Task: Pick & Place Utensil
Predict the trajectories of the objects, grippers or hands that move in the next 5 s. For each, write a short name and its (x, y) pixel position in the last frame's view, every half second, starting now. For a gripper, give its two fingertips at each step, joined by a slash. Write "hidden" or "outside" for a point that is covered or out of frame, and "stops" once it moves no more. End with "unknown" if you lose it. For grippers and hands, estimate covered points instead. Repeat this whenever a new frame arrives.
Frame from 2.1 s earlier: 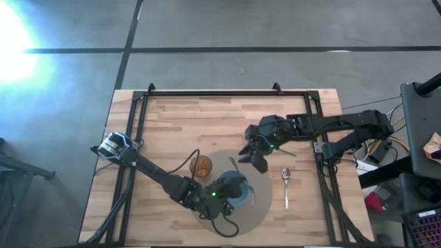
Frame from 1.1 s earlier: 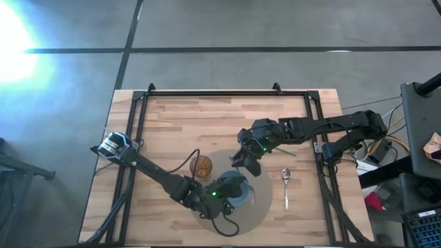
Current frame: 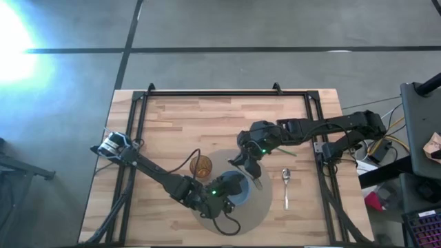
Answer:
metal fork: (247, 174) (249, 172) (257, 159) (265, 146) (257, 145) (249, 146) (239, 156) (229, 165) (228, 171) (227, 175) (227, 177)
robot's left gripper: (243, 175)/(242, 175) (242, 172)/(239, 173) (237, 161)/(235, 165) (215, 143)/(216, 153) (202, 150)/(201, 161) (200, 159)/(199, 169) (200, 169)/(197, 179) (199, 173)/(196, 182) stops
robot's right gripper: (233, 163)/(233, 163) (235, 162)/(235, 162) (250, 148)/(250, 148) (257, 138)/(257, 138) (251, 132)/(251, 132) (244, 131)/(244, 131) (235, 138)/(235, 138) (221, 147)/(221, 147) (220, 155)/(220, 155) (220, 160)/(220, 160) (219, 162)/(219, 162)

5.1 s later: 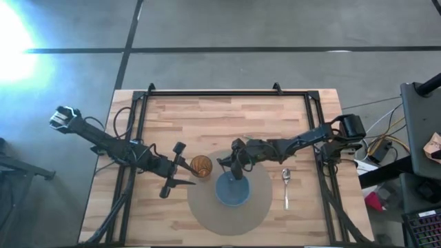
robot's right gripper: (219, 162)/(219, 162) (220, 163)/(220, 163) (221, 162)/(221, 162) (223, 163)/(223, 163) (224, 164)/(225, 162) (229, 163)/(230, 160) (245, 156)/(246, 152) (267, 143)/(270, 138) (270, 142)/(273, 137) (275, 149)/(277, 144) (278, 152)/(280, 147)

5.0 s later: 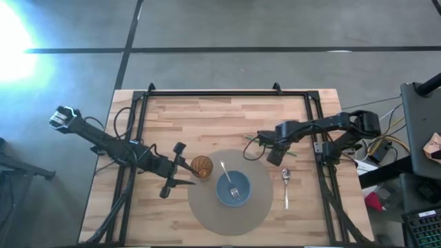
green straw: (270, 145) (270, 146) (270, 147) (271, 145) (267, 144) (257, 143) (251, 141) (247, 138) (245, 134) (243, 133) (241, 133)
robot's left gripper: (199, 174)/(196, 184) (199, 174)/(196, 184) (199, 174)/(196, 184) (199, 174)/(196, 184) (200, 164)/(199, 174) (201, 150)/(201, 160) (203, 134)/(204, 142) (200, 123)/(202, 131) (199, 117)/(202, 124) (207, 121)/(210, 128) (223, 128)/(224, 134)
robot's right gripper: (278, 152)/(280, 147) (279, 153)/(282, 148) (280, 152)/(281, 151) (281, 150)/(281, 150) (278, 150)/(278, 149) (266, 149)/(266, 149) (259, 143)/(259, 143) (257, 137)/(257, 137) (257, 124)/(257, 124) (254, 121)/(254, 121) (250, 122)/(250, 122)

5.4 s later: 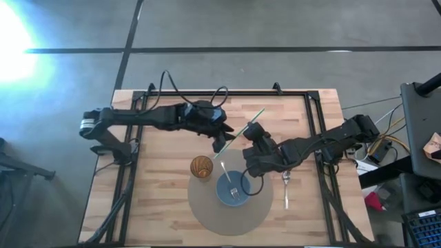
green straw: (239, 134) (238, 136) (237, 135) (237, 132) (237, 131) (236, 130) (230, 122) (223, 127) (212, 141) (202, 164) (199, 166)
robot's left gripper: (232, 130)/(234, 137) (240, 127)/(242, 134) (241, 130)/(242, 133) (241, 132)/(241, 132) (241, 132)/(241, 132) (238, 129)/(238, 129) (231, 122)/(231, 122) (225, 127)/(225, 127) (213, 141)/(213, 141) (205, 163)/(205, 163) (201, 166)/(201, 166)
robot's right gripper: (250, 123)/(249, 123) (248, 126)/(248, 126) (248, 126)/(248, 126) (248, 126)/(248, 126) (249, 127)/(247, 124) (256, 121)/(255, 116) (266, 113)/(269, 108) (270, 117)/(274, 111) (270, 120)/(273, 115) stops

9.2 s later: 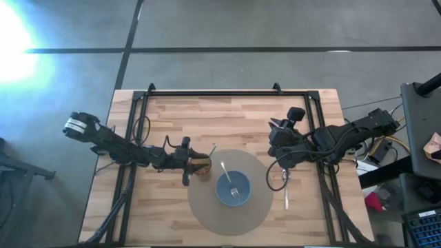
robot's left gripper: (209, 158)/(209, 165) (207, 156)/(207, 164) (205, 154)/(205, 162) (198, 150)/(198, 158) (193, 151)/(192, 159) stops
robot's right gripper: (270, 122)/(271, 119) (270, 122)/(271, 119) (270, 122)/(271, 119) (271, 125)/(273, 122) (280, 143)/(281, 140) (288, 156)/(290, 154) (297, 167)/(299, 166) (291, 175)/(293, 174) (288, 183)/(292, 181) (284, 189)/(291, 187) (285, 190)/(290, 188)

